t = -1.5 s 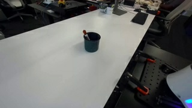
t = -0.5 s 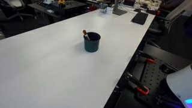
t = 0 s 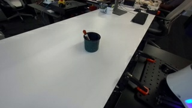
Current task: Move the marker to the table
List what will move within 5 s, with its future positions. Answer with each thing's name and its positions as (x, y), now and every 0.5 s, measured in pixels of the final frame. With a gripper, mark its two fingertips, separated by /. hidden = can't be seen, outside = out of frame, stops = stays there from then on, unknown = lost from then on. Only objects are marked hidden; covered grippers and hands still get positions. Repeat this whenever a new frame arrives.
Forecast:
gripper: outside outside outside outside (91, 7)/(84, 7) (92, 6)/(84, 6) (87, 8)/(79, 8) (86, 9)/(78, 9) (83, 12)/(75, 12) (81, 21)/(74, 22) (82, 23)/(76, 24)

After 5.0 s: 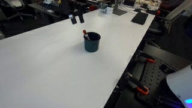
white marker with orange cap: (89, 39) (89, 39) (89, 39) (89, 39) (89, 39) (90, 41) (92, 40) (94, 41) stops
gripper: (82, 23)/(76, 24) (85, 28)/(78, 29) (86, 29)/(80, 30) (87, 32)/(81, 33) (87, 33)/(82, 35) (86, 35)/(84, 36) (86, 35)/(85, 36) (87, 35)/(84, 36) (87, 34)/(83, 35) (87, 30)/(81, 32) (87, 32)/(81, 33)

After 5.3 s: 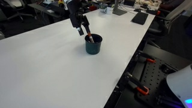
white marker with orange cap: (93, 41) (93, 42) (95, 42) (96, 42) (96, 44) (96, 46) (97, 46) stops
dark green cup: (93, 44) (94, 44) (94, 45) (94, 45) (96, 47) (96, 48) stops
gripper: (89, 33)/(83, 35) (89, 34)/(83, 36) (91, 33)/(85, 35) (94, 33)/(88, 35) (94, 36)/(91, 37) (94, 36)/(92, 37) (93, 37)/(93, 37) (95, 37)/(93, 37) (96, 34)/(91, 36) (96, 33)/(91, 35) (98, 35)/(92, 37)

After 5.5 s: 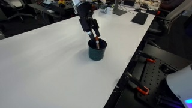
white marker with orange cap: (98, 47) (97, 47) (97, 47) (97, 47) (97, 47) (97, 47) (97, 47) (97, 46) (96, 42) (94, 33) (93, 25)
gripper: (98, 37)/(93, 39) (98, 37)/(94, 39) (98, 38)/(95, 40) (97, 39)/(96, 40) (97, 36)/(92, 38) (96, 37)/(92, 39) (95, 39)/(94, 39) (95, 39)/(94, 39) (92, 35)/(91, 35) (90, 25)/(89, 25) (92, 14)/(91, 14)

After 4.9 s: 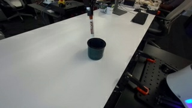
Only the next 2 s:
white marker with orange cap: (92, 25) (98, 23) (106, 27) (105, 33) (102, 38)
gripper: (91, 16)/(90, 16) (99, 13)/(98, 13) (108, 18)/(107, 19) (105, 25)/(104, 25) (99, 32)/(99, 32)

